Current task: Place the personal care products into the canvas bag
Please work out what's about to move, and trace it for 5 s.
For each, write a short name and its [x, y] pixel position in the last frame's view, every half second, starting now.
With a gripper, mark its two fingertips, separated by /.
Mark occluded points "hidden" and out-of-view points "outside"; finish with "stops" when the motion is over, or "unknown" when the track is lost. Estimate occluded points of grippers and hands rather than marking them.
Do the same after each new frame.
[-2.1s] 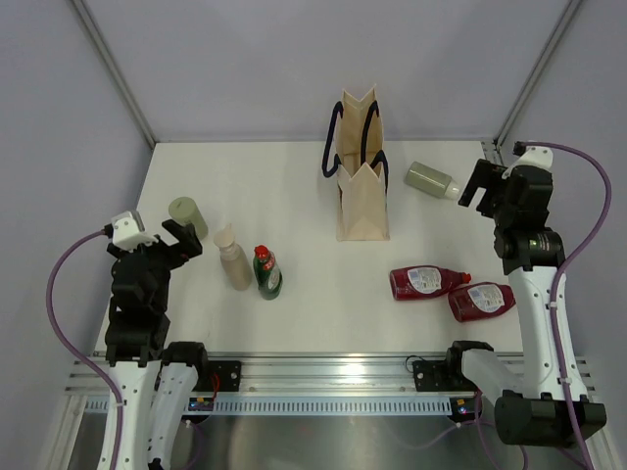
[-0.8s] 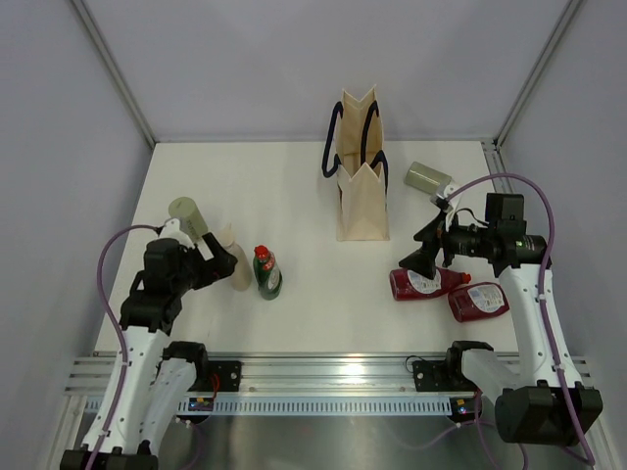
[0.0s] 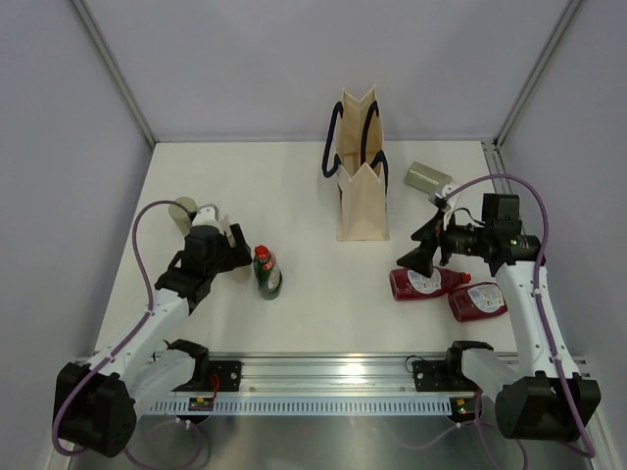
beige pump bottle: [233, 254] [236, 246] [245, 233] [272, 180] [319, 120] [352, 135] [363, 158] [366, 172] [367, 181] stops
robot's left gripper: [219, 255]/[248, 248] [224, 242]/[245, 239] [234, 229]/[254, 227] [264, 175]/[284, 174] [314, 96]/[334, 97] [342, 128]/[361, 132] [356, 144]/[374, 150] [352, 137]/[381, 146] [334, 105]/[366, 113] [274, 150]/[308, 160] [252, 201]/[285, 205]
robot's right gripper: [398, 260]/[411, 237] [398, 260]/[411, 237] [395, 261]/[407, 238] [393, 260]/[404, 237] [393, 260]/[404, 238] [393, 263]/[405, 240] [393, 262]/[406, 241] [395, 250]/[412, 233] [422, 190]/[446, 175] [428, 182]/[446, 164] [427, 193]/[443, 175]

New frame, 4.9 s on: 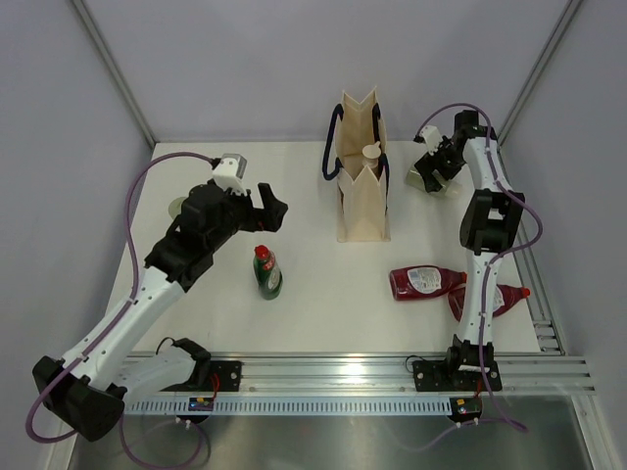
pale green bottle with white cap: [431, 181] [430, 182] [425, 185] [408, 169] [371, 126] [364, 127] [360, 129] [355, 130] [355, 143] [357, 172] hidden
robot's left gripper: [253, 202]/[286, 205] [253, 208]/[285, 209] [254, 209]/[286, 211] [251, 213]/[283, 215] [245, 215]/[278, 216] [238, 225]/[271, 224] [236, 228]/[269, 226] [231, 233]/[264, 231] [230, 233]/[264, 231] [227, 235]/[260, 233] [227, 240]/[261, 239]
robot's right gripper: [427, 191]/[443, 173] [429, 196]/[440, 183] [417, 207]/[432, 200] [411, 183]/[425, 188] [370, 126]/[389, 127] [349, 133]/[371, 138] [346, 135]/[368, 138] [340, 138]/[362, 137] [337, 140]/[362, 138] [337, 156]/[365, 153] [339, 157]/[360, 146]

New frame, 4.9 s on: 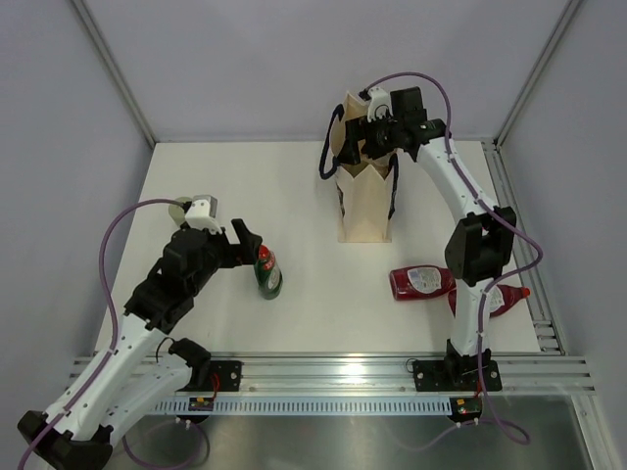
green dish soap bottle: [267, 274] [267, 274] [267, 274] [267, 274] [271, 272] [306, 254] [326, 239] [330, 238] [325, 237] [316, 232] [316, 235]
robot's left gripper: [227, 239]/[260, 237] [236, 248]/[267, 252] [248, 270]/[279, 271] [252, 270]/[281, 268] [262, 265]/[275, 266] [303, 249]/[313, 254] [325, 234]/[332, 240] [330, 233]/[336, 238] [324, 231]/[330, 237] [319, 227]/[325, 233] [315, 230]/[322, 235]
robot's right gripper: [338, 160]/[360, 151] [350, 163]/[362, 137] [361, 215]/[369, 189] [364, 231]/[371, 206] [366, 246]/[370, 220] [344, 258]/[343, 237] [335, 256]/[330, 236] [331, 263]/[325, 252] [325, 259]/[321, 248] [323, 258]/[319, 242] [324, 257]/[321, 242]

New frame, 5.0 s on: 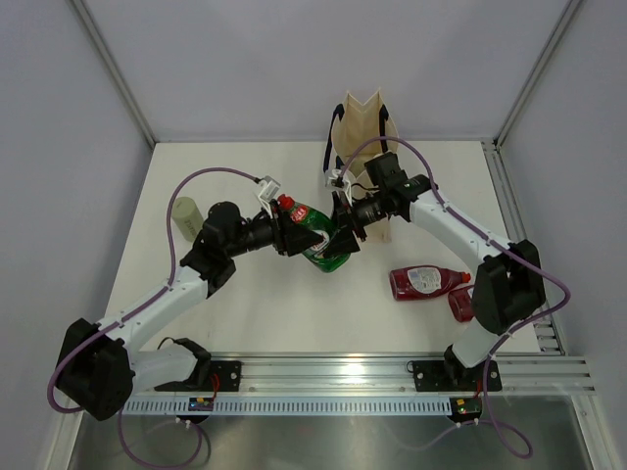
green dish soap bottle: [316, 235] [316, 238] [313, 229] [320, 194] [359, 116] [361, 131] [361, 166] [362, 186] [359, 190] [359, 190] hidden
pale green bottle with white cap: [189, 219] [189, 219] [189, 219] hidden hidden hidden hidden hidden [193, 217] [205, 211] [241, 209]
robot's left gripper: [316, 230]/[322, 235] [312, 223]/[323, 232] [294, 210]/[313, 222] [274, 181]/[300, 191] [244, 185]/[275, 191] [201, 219]/[234, 207] [181, 245]/[210, 223] [178, 241]/[208, 222] [175, 230]/[204, 220] [192, 215]/[215, 210] [247, 207]/[262, 199]
robot's right gripper: [324, 255]/[321, 242] [323, 253]/[322, 243] [323, 244]/[323, 236] [326, 211]/[327, 207] [361, 127]/[368, 125] [358, 148]/[370, 144] [362, 166]/[381, 161] [362, 156]/[386, 140] [359, 177]/[374, 153] [359, 206]/[365, 180] [318, 232]/[327, 207]

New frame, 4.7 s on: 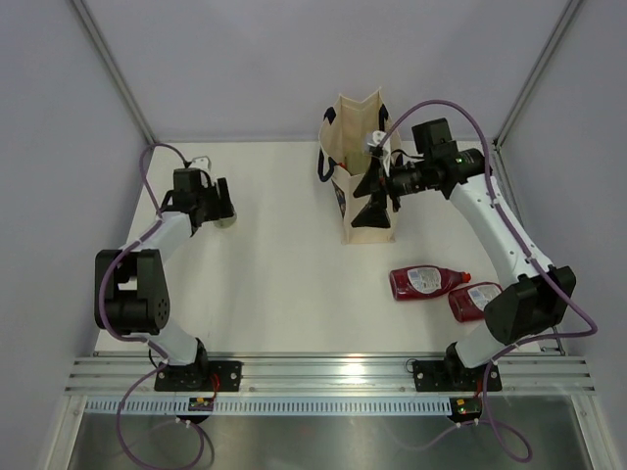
pale green bottle with white cap: [218, 208] [253, 209] [279, 211] [287, 211] [290, 211] [291, 206] [314, 171] [361, 114] hidden [362, 164] [362, 164]
robot's left gripper: [210, 211]/[232, 207] [261, 216]/[272, 205] [287, 219]/[294, 206] [293, 217]/[298, 203] [291, 216]/[296, 196] [271, 196]/[278, 178] [243, 166]/[257, 154] [237, 187]/[255, 178] [222, 185]/[247, 184] [227, 190]/[250, 186] [234, 209]/[256, 206]
robot's right gripper: [352, 223]/[353, 195] [303, 229]/[317, 205] [289, 230]/[305, 204] [287, 227]/[299, 206] [286, 228]/[297, 208] [284, 224]/[294, 214] [309, 179]/[318, 175] [351, 120]/[371, 114] [340, 175]/[361, 165] [359, 142]/[387, 125] [418, 219]/[429, 187]

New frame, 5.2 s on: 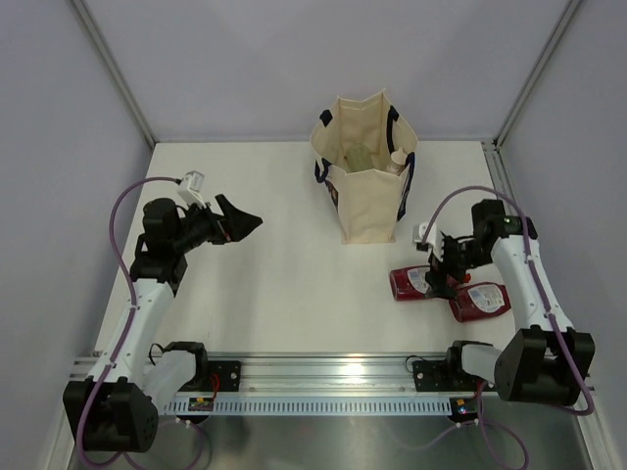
red dish soap bottle: [426, 282] [426, 279] [422, 266] [400, 260] [380, 169] [375, 114] [371, 154] [365, 175] stops
robot's left gripper: [240, 220]/[260, 218] [245, 231]/[265, 229] [246, 232]/[266, 230] [247, 232]/[267, 230] [248, 228]/[267, 225] [250, 228]/[269, 225] [247, 224]/[268, 221] [261, 224]/[282, 226] [277, 236]/[298, 243] [279, 245]/[300, 252] [280, 246]/[301, 253]
robot's right gripper: [425, 293]/[428, 262] [422, 300]/[422, 268] [412, 268]/[413, 259] [390, 272]/[391, 261] [365, 168]/[372, 163] [361, 103]/[372, 102] [359, 166]/[370, 161] [392, 135]/[416, 113] [467, 280]/[480, 250] [480, 322]/[481, 287] [481, 323]/[473, 290]

